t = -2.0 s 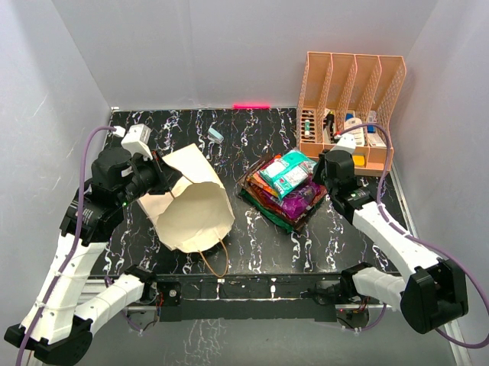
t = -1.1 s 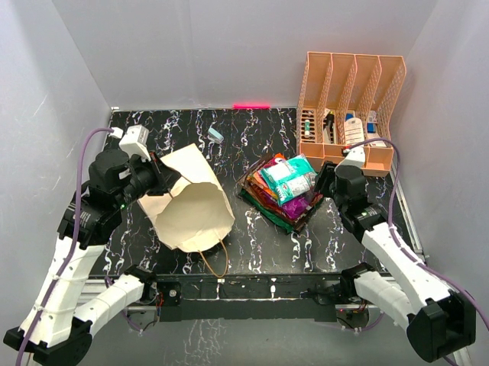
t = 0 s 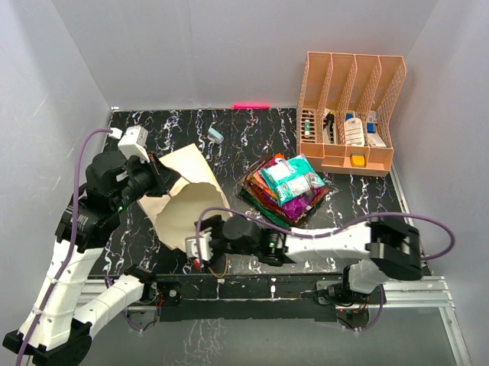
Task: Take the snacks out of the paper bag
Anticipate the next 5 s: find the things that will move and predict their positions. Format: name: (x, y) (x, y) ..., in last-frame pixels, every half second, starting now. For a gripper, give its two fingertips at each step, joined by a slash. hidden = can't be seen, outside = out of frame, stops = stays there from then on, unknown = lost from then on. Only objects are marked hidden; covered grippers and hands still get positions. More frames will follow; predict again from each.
brown paper bag: (187, 199) (184, 201) (183, 199) (169, 209) (181, 199) (198, 194) (195, 198) (192, 199) (181, 197) stops
robot's left gripper: (178, 174)/(179, 173) (179, 176)/(180, 176) (183, 179)/(184, 179) (186, 180)/(187, 180) (177, 177)/(178, 177) (179, 175)/(180, 175) (176, 180)/(177, 180) (179, 181)/(179, 181) (180, 183)/(181, 183) (171, 182)/(171, 182) (177, 185)/(177, 185)
robot's right gripper: (196, 244)/(194, 223) (180, 216)/(176, 198) (171, 205)/(170, 186) (154, 193)/(154, 187) (193, 172)/(193, 171) (200, 184)/(201, 183) (183, 214)/(183, 199) (175, 207)/(169, 196) (171, 195)/(165, 188) (186, 203)/(183, 189) (168, 209)/(164, 196)

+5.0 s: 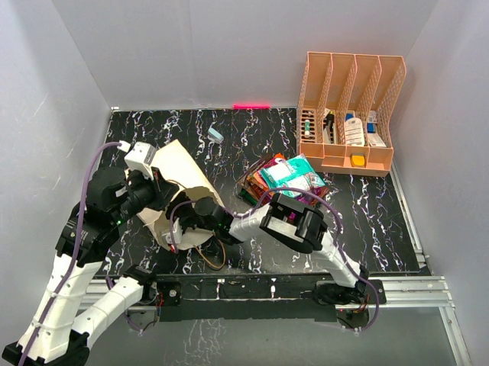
small green snack packet: hidden hidden hidden (187, 210) (207, 206) (243, 186) (273, 156) (285, 155) (288, 168) (281, 162) (263, 130)
robot's left gripper: (178, 186)/(179, 186) (185, 191)/(185, 191) (170, 189)/(170, 189) (167, 186)/(168, 186) (167, 184)/(168, 184) (166, 181)/(167, 181) (171, 182)/(171, 182) (178, 181)/(178, 181) stops
robot's right gripper: (166, 207)/(162, 196) (155, 202)/(148, 195) (172, 200)/(171, 199) (191, 202)/(190, 201) (210, 211)/(210, 209) (255, 199)/(257, 198) (274, 169)/(275, 169) (282, 172)/(282, 173) (288, 181)/(289, 182) (289, 184)/(296, 188) (294, 190)/(304, 191)

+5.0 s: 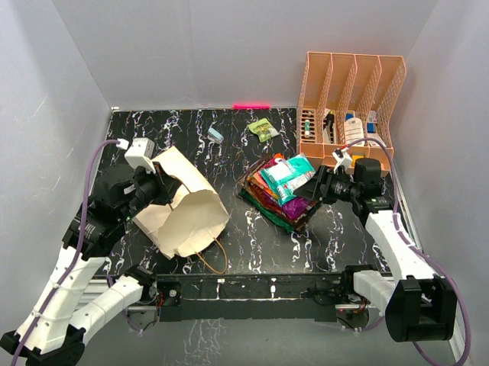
brown paper bag: (181, 203) (181, 203) (178, 202) (176, 200) (173, 198) (176, 199) (175, 199) (172, 200) (174, 197) (175, 194) (186, 190)
yellow candy packet: hidden hidden hidden hidden hidden hidden hidden (192, 211) (226, 191) (260, 172) (287, 155)
robot's left gripper: (180, 181)/(180, 181) (179, 181)/(180, 181) (175, 182)/(176, 182) (179, 183)/(179, 183) (184, 184)/(184, 185) (186, 185)/(186, 185) (164, 183)/(164, 183) (165, 180)/(166, 180) (171, 177)/(171, 177) (172, 169)/(172, 169) (185, 135)/(185, 135)
robot's right gripper: (294, 191)/(305, 193) (227, 227)/(234, 208) (191, 230)/(190, 208) (172, 208)/(166, 193) (168, 195)/(161, 182) (158, 185)/(157, 183) (182, 186)/(182, 185) (193, 208)/(193, 207) (213, 220)/(214, 218) (263, 180)/(265, 179) (301, 162)/(302, 162)

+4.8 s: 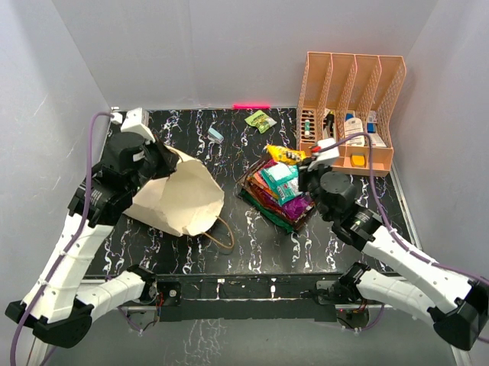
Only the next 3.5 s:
brown paper bag: (173, 192) (211, 185) (196, 183) (180, 184) (176, 185) (173, 187) (168, 189) (166, 190)
yellow candy packet: (287, 155) (289, 156) (285, 166) (286, 173) (288, 177) stops
robot's left gripper: (177, 155)/(177, 155) (171, 127)/(172, 127) (131, 168)/(131, 168) (117, 174)/(117, 174) (109, 178)/(122, 173) (92, 165)/(128, 154) (76, 151)/(113, 141) (74, 133)/(113, 134)
robot's right gripper: (296, 163)/(298, 163) (299, 165)/(300, 165) (291, 171)/(292, 171) (297, 175)/(299, 175) (290, 183)/(305, 179) (285, 170)/(314, 164) (319, 138)/(352, 136) (357, 128)/(393, 128)

